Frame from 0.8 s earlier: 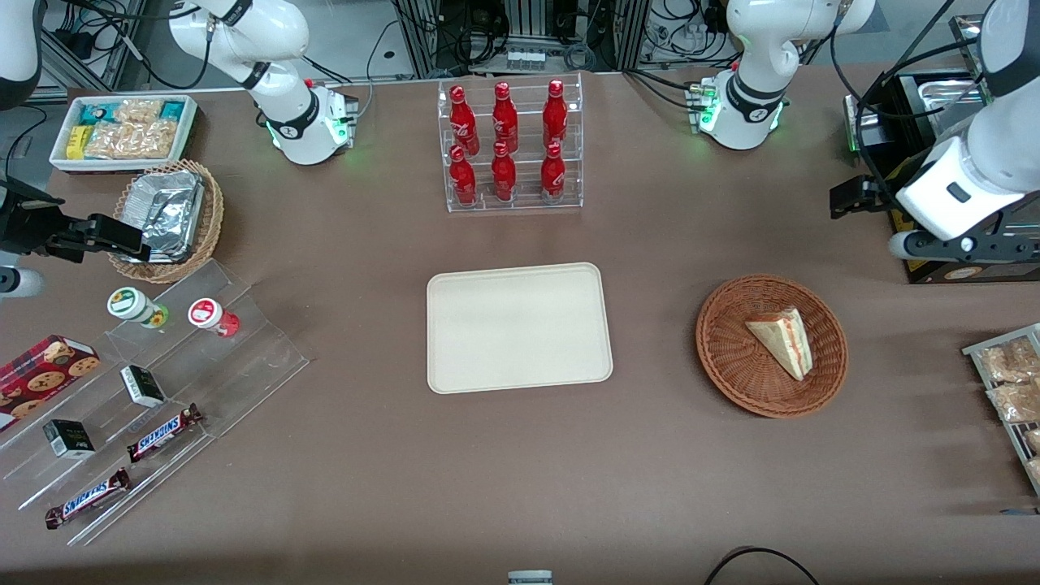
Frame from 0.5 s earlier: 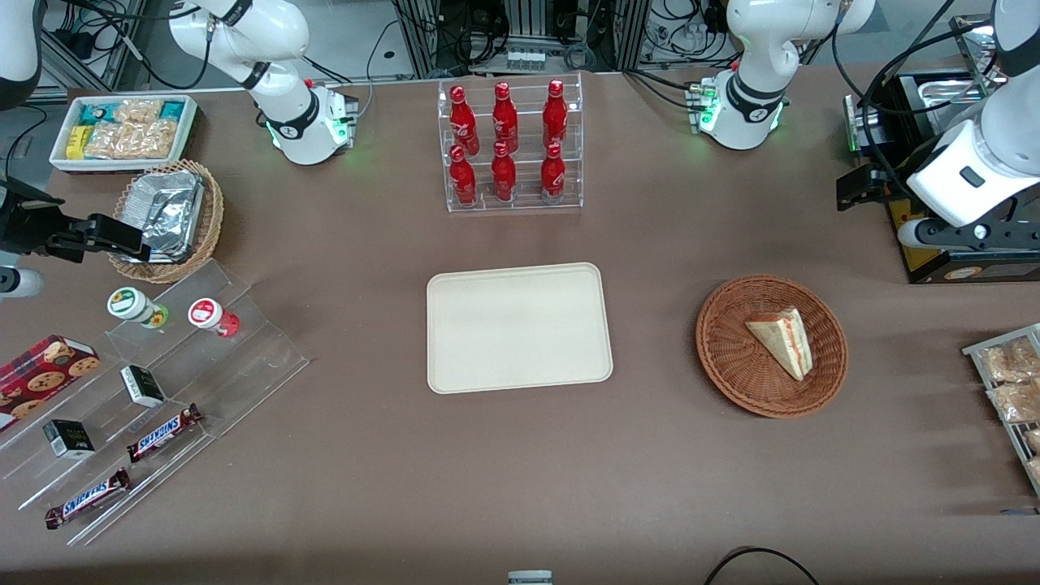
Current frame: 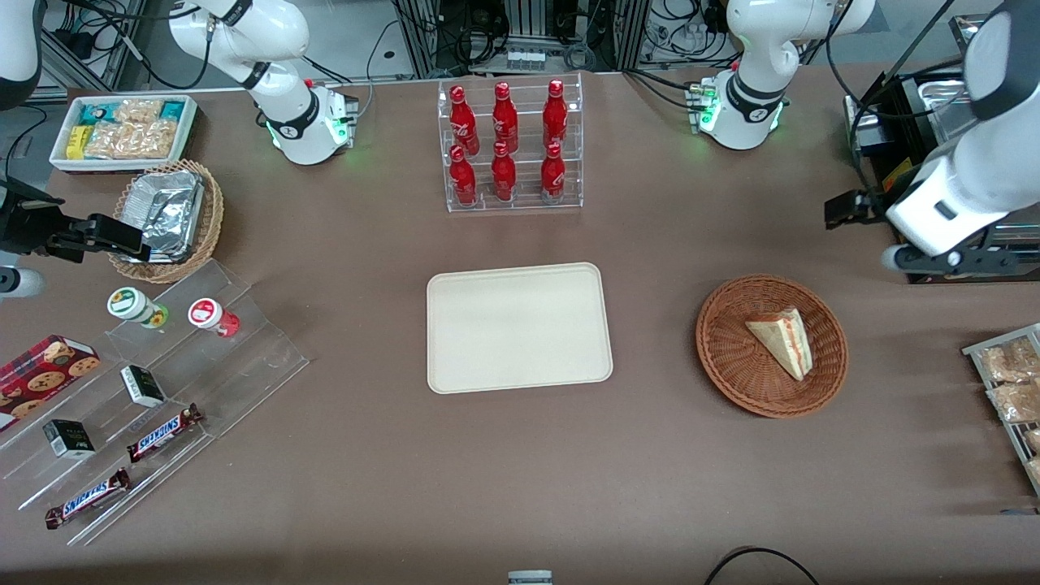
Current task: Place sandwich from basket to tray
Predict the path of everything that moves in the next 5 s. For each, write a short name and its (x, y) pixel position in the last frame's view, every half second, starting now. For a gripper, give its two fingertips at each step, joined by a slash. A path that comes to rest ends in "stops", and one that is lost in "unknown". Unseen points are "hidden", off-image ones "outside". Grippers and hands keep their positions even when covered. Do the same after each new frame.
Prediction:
triangular sandwich: (783, 341) (783, 341) (783, 341) (783, 341) (783, 341) (785, 340) (788, 338) (756, 334) (674, 334) (597, 332) (543, 332)
gripper: (830, 224)/(893, 226) (801, 270)/(856, 271) (789, 294)/(838, 289) (788, 325)/(826, 300) (782, 333)/(816, 305) (771, 338)/(803, 311) (774, 326)/(790, 312) (759, 314)/(766, 310) (671, 304)/(678, 302) (588, 304)/(595, 303) (537, 308)/(544, 307)

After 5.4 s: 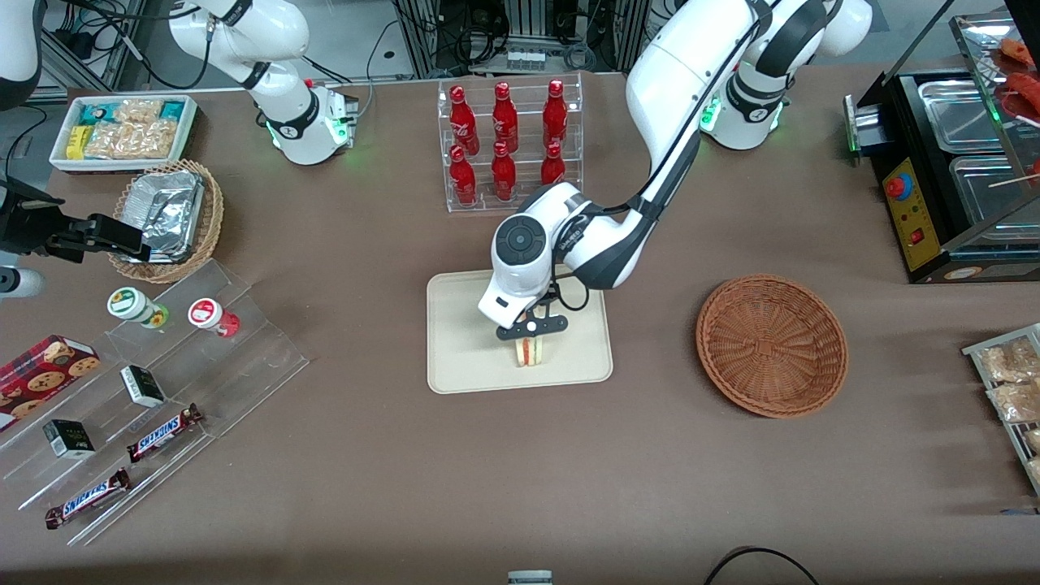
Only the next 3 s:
gripper: (524, 309)/(530, 308) (518, 313)/(533, 310) (502, 312)/(546, 303) (552, 321)/(602, 314) (626, 324)/(678, 322) (705, 295)/(760, 298) (782, 246)/(842, 248)

